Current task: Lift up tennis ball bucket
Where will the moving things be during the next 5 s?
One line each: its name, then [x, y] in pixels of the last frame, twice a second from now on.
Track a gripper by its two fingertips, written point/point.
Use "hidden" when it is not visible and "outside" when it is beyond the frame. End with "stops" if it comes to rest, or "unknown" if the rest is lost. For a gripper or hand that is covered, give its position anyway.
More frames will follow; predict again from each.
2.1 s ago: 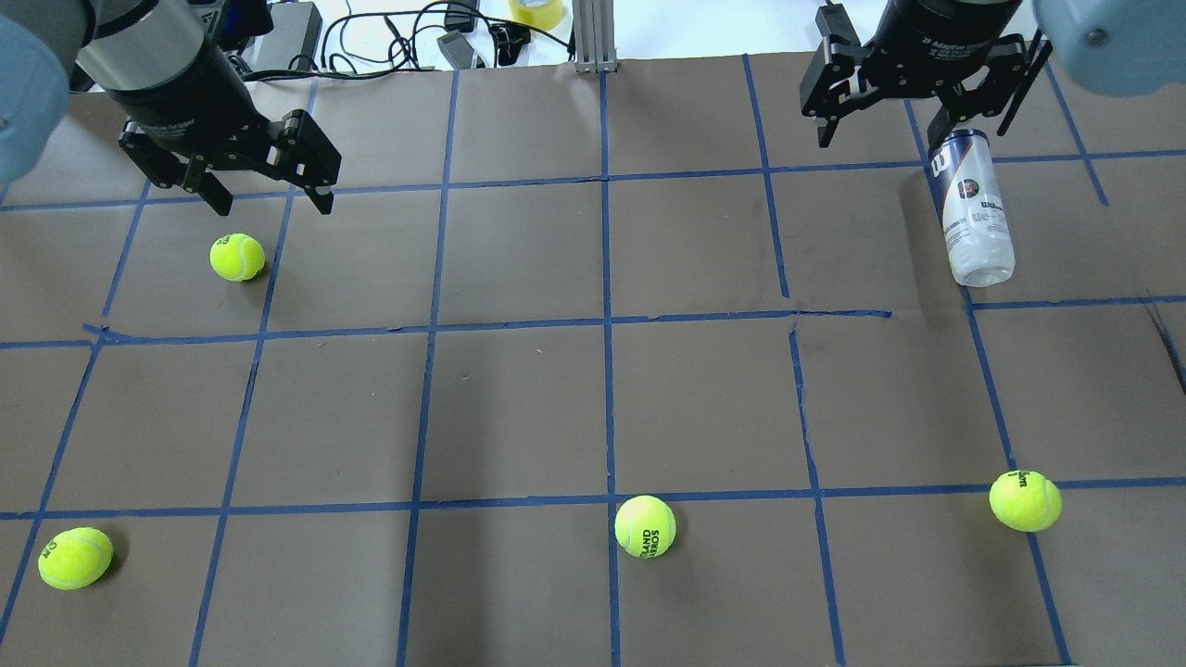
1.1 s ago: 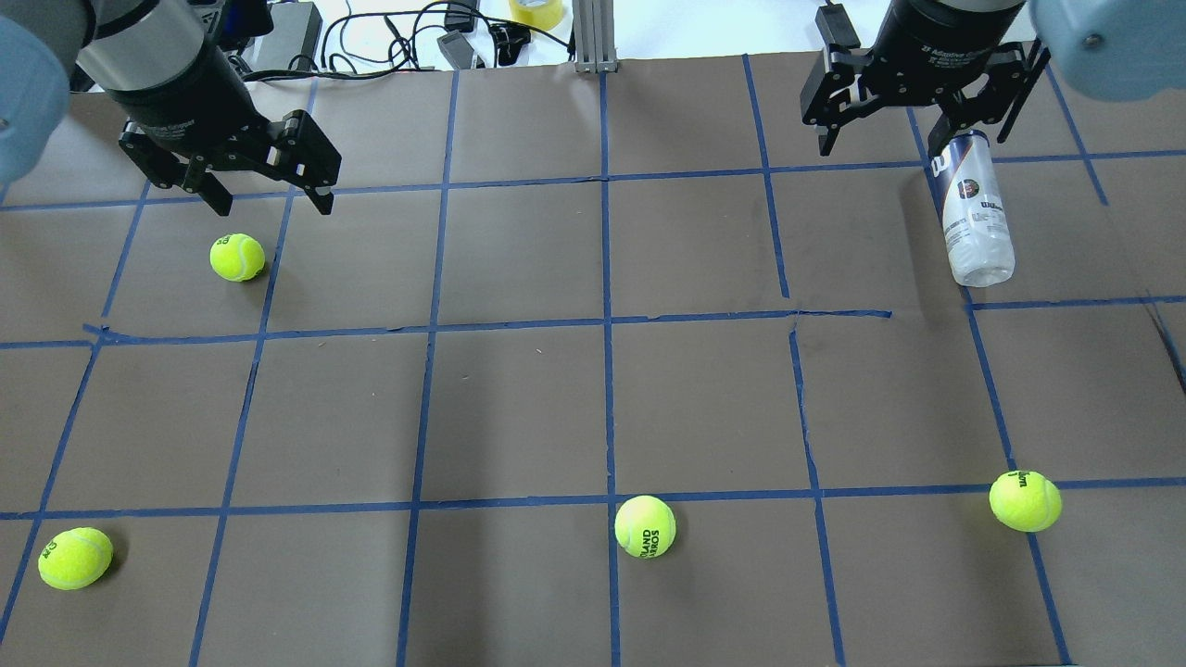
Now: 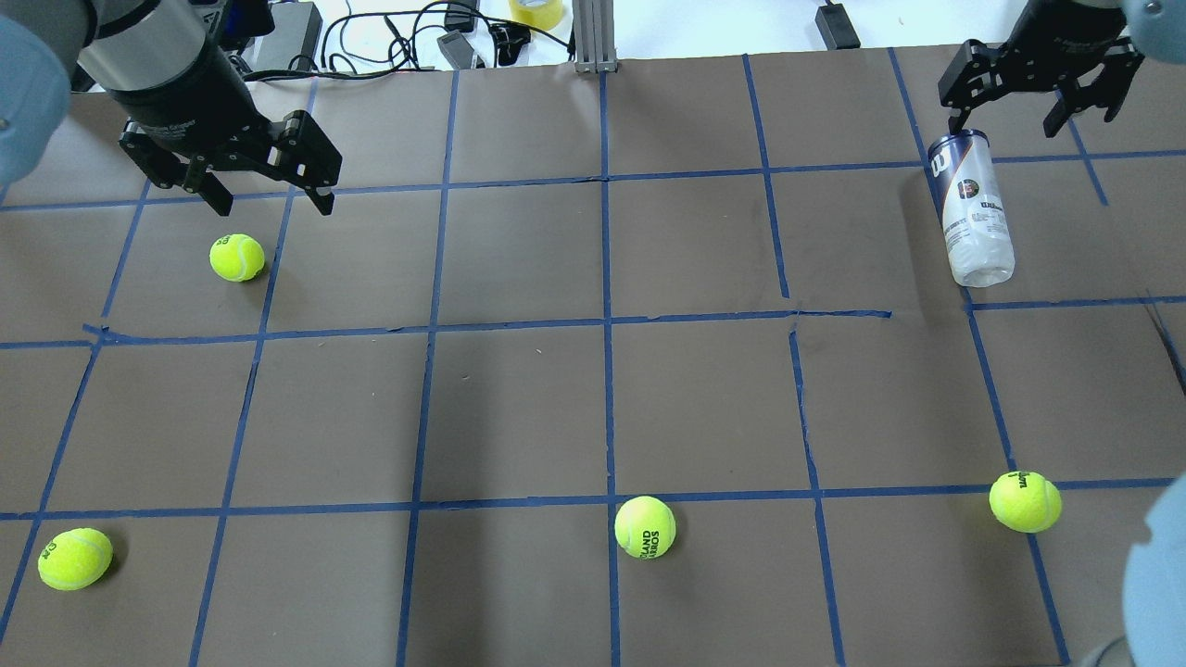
white and navy tennis ball can: [971, 208] [971, 208] [971, 208] [971, 208] [971, 208] [971, 208] [971, 208] [970, 209] [969, 202] [969, 192] [915, 163]
robot's left gripper: [234, 210]/[326, 208] [232, 210]/[325, 209] [232, 210]/[325, 209] [234, 210]/[326, 209] [234, 210]/[327, 209] [233, 210]/[326, 209] [231, 210]/[324, 208] [229, 210]/[322, 208] [227, 208]/[320, 206] [197, 197]/[291, 191] [173, 190]/[267, 180]
robot's right gripper: [956, 129]/[1044, 130] [943, 165]/[1014, 169] [935, 181]/[1002, 185] [932, 196]/[997, 199] [932, 207]/[996, 207] [930, 212]/[993, 211] [928, 215]/[991, 215] [928, 217]/[986, 218] [932, 216]/[985, 216] [940, 209]/[976, 207] [884, 180]/[918, 171]

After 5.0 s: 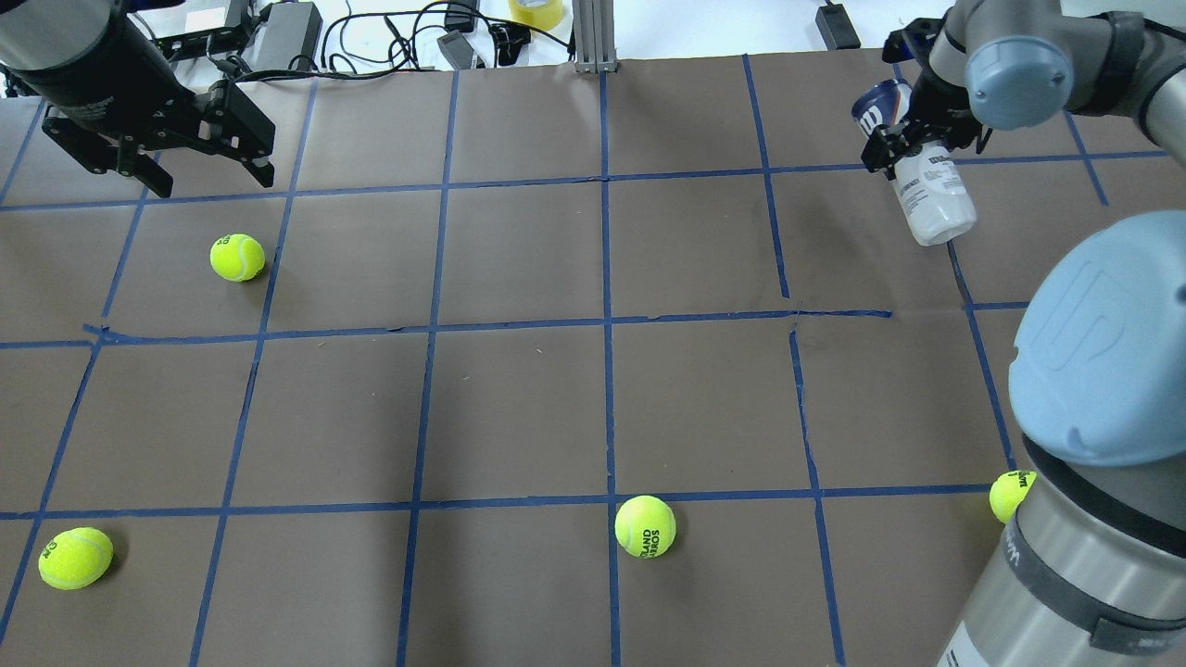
white and navy tennis ball can: [915, 163] [784, 161] [649, 177] [553, 215] [496, 270] [486, 291] stops
robot's left gripper: [173, 190]/[267, 180] [93, 194]/[188, 182] [83, 201]/[177, 188] [84, 207]/[177, 193] [90, 216]/[182, 201] [95, 215]/[186, 201] [95, 215]/[187, 201] [100, 214]/[191, 199] [101, 214]/[192, 198] [105, 217]/[195, 203] [121, 226]/[207, 212]
robot's right gripper: [884, 180]/[918, 171] [763, 183]/[789, 164] [635, 196]/[651, 165] [544, 240]/[552, 204] [494, 297]/[495, 258] [486, 315]/[485, 273] [498, 313]/[500, 263] [500, 315]/[505, 263] [499, 317]/[505, 257] [497, 295]/[505, 234] [545, 240]/[563, 178]

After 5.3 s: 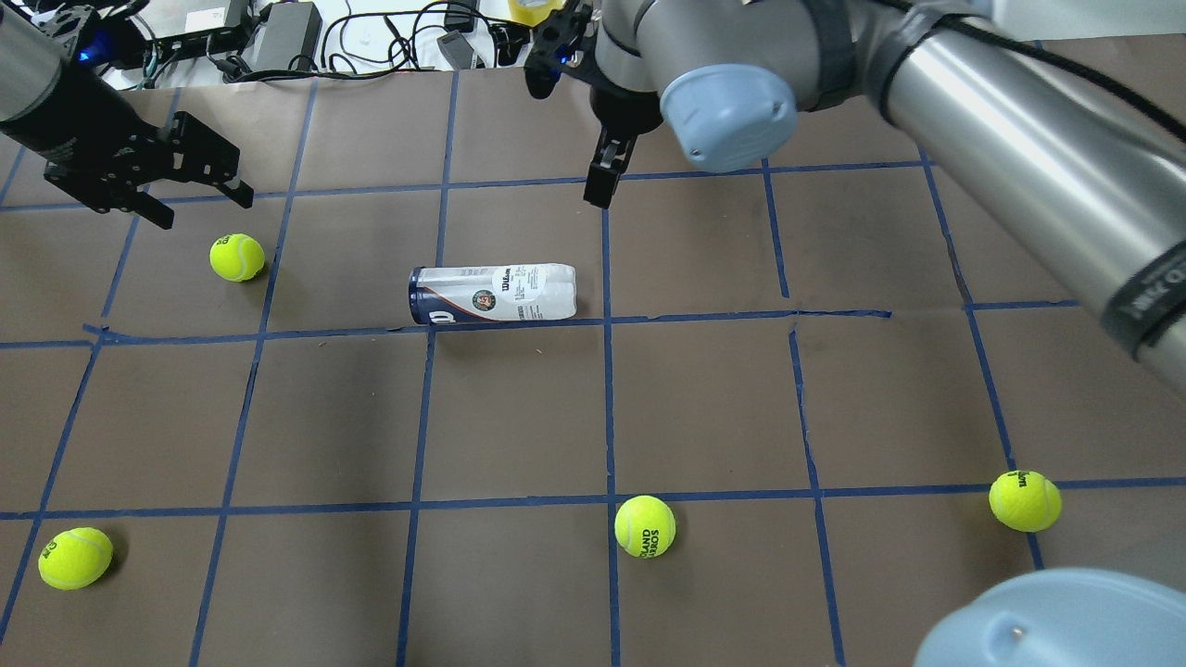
white and navy tennis ball can: [493, 293] [493, 293] [493, 293] [493, 293] [493, 293] [493, 293] [495, 293] [496, 291] [493, 278] [480, 243] [460, 219]
robot's left gripper: [174, 222]/[248, 203] [281, 239]/[335, 216] [338, 259]/[381, 232] [367, 270]/[405, 243] [397, 282]/[435, 257] [411, 295]/[448, 271] [421, 296]/[454, 272] [438, 290]/[450, 282] [432, 271]/[440, 264] [446, 196]/[447, 195] [449, 169]/[449, 169]
robot's right gripper: [603, 203]/[628, 142] [720, 168]/[758, 112] [760, 174]/[812, 124] [794, 195]/[866, 149] [789, 181]/[880, 155] [788, 178]/[884, 161] [792, 178]/[889, 161] [797, 181]/[897, 171] stops

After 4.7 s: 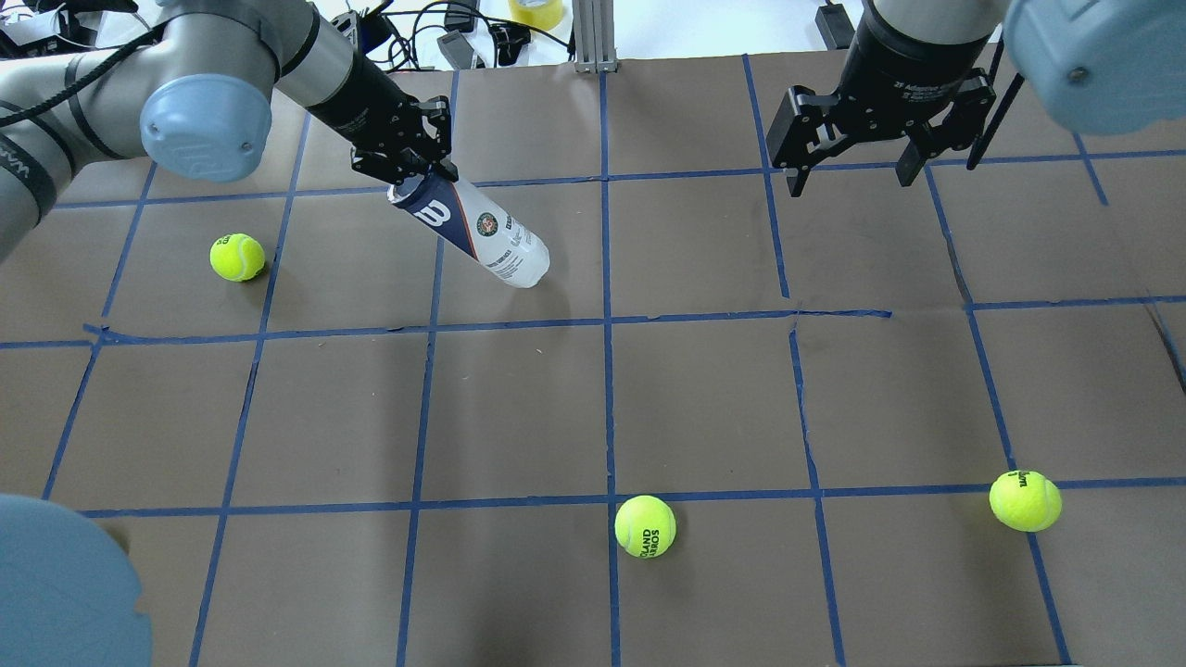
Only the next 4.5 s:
white and navy tennis ball can: [471, 228] [452, 212] [444, 195] [468, 193] [472, 191] [468, 188] stops
robot's left gripper: [451, 179]/[451, 179] [445, 160]/[445, 160] [447, 146]/[447, 146] [473, 152]/[473, 152] [482, 159]/[500, 158] [455, 148]/[527, 143] [408, 123]/[488, 118] [298, 136]/[385, 133] [238, 183]/[329, 177] [232, 202]/[325, 196]

